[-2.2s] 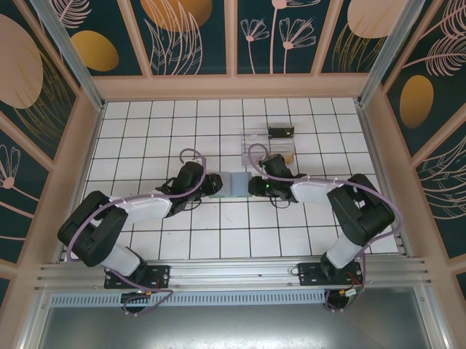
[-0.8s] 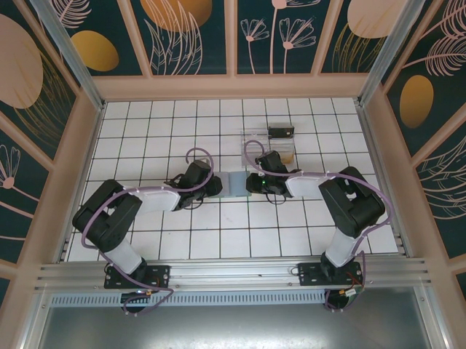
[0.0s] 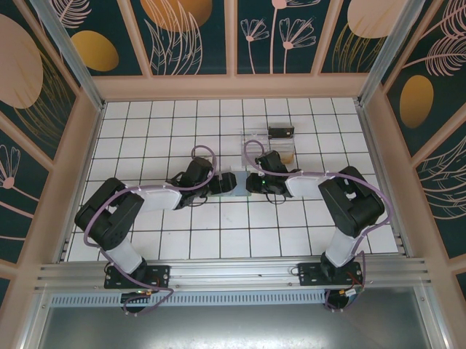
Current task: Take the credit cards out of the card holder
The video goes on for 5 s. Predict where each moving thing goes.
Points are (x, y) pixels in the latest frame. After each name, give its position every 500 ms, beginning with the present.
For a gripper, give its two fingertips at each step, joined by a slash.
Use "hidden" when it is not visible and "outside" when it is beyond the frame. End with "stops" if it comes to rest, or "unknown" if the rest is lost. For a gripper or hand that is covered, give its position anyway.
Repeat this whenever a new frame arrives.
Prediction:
robot's left gripper: (215, 184)/(233, 180) (216, 183)/(236, 180) (219, 182)/(238, 179) (211, 177)/(219, 175) (210, 179)/(210, 179) stops
robot's right gripper: (248, 185)/(251, 185) (248, 185)/(251, 185) (248, 185)/(251, 185) (246, 180)/(251, 180) (232, 173)/(235, 174) (228, 179)/(231, 180) (227, 181)/(230, 183) (226, 181)/(229, 182) (227, 181)/(228, 182) (233, 182)/(233, 182) (230, 181)/(233, 183)

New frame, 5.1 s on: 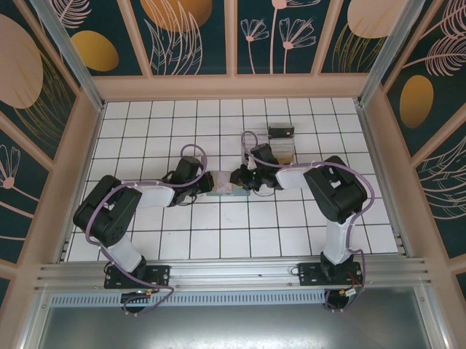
pale pink credit card: (225, 182) (223, 182) (236, 181) hidden hidden hidden hidden hidden hidden hidden hidden
robot's left gripper: (211, 181)/(211, 181) (211, 181)/(212, 181) (211, 181)/(211, 181) (211, 178)/(212, 178) (195, 169)/(214, 167) (170, 171)/(189, 166) (165, 170)/(183, 163) stops
robot's right gripper: (230, 181)/(233, 183) (229, 181)/(229, 182) (241, 181)/(241, 181) (251, 169)/(252, 169) (244, 158)/(245, 158) (259, 158)/(259, 157) (257, 161)/(257, 160) (258, 159)/(258, 159) (255, 158)/(255, 157) (255, 160)/(255, 155) (256, 153)/(258, 146)

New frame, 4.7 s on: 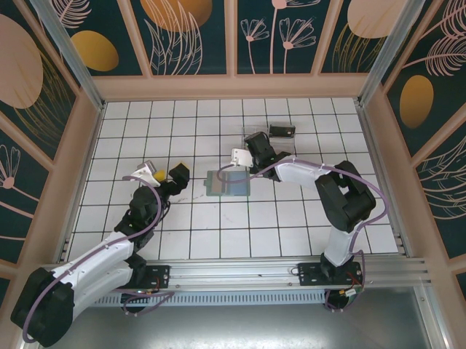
robot's left gripper: (164, 170)/(182, 163) (165, 171)/(183, 164) (175, 174)/(195, 167) (197, 173)/(210, 168) (207, 179)/(217, 175) (209, 181)/(219, 178) (209, 184)/(219, 181) (211, 185)/(222, 182) (213, 185)/(226, 181) (212, 184)/(229, 179) (207, 182)/(225, 178)
robot's right gripper: (255, 159)/(256, 151) (256, 150)/(258, 145) (257, 157)/(262, 156) (248, 178)/(253, 178) (246, 184)/(250, 184) (246, 184)/(249, 184) (245, 184)/(249, 184) (245, 184)/(249, 184) (245, 184)/(249, 184) (245, 184)/(249, 184) (247, 180)/(251, 181)

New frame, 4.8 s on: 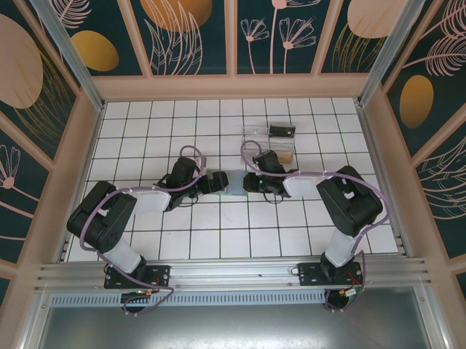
robot's left gripper: (209, 184)/(227, 179) (211, 177)/(215, 176) (210, 179)/(210, 179) stops
robot's right gripper: (246, 183)/(250, 184) (241, 176)/(245, 176) (228, 176)/(230, 177) (227, 181)/(230, 182) stops

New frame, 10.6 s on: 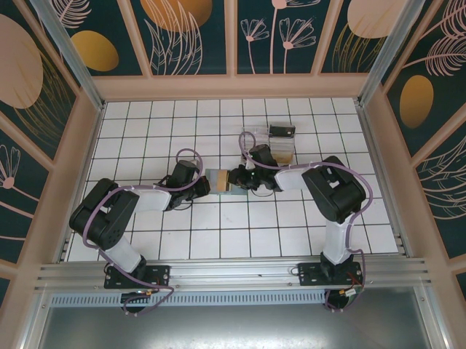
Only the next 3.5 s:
gold credit card with black stripe: (224, 180) (227, 180) (242, 179) (254, 155) hidden (280, 155) stops
robot's left gripper: (207, 186)/(208, 186) (207, 186)/(208, 186) (207, 186)/(208, 186) (193, 169)/(213, 166) (177, 176)/(196, 173) (166, 172)/(183, 166) stops
robot's right gripper: (228, 180)/(231, 181) (234, 180)/(234, 181) (248, 178)/(248, 179) (259, 155)/(260, 155) (270, 149)/(271, 149) (282, 162)/(282, 161) stops

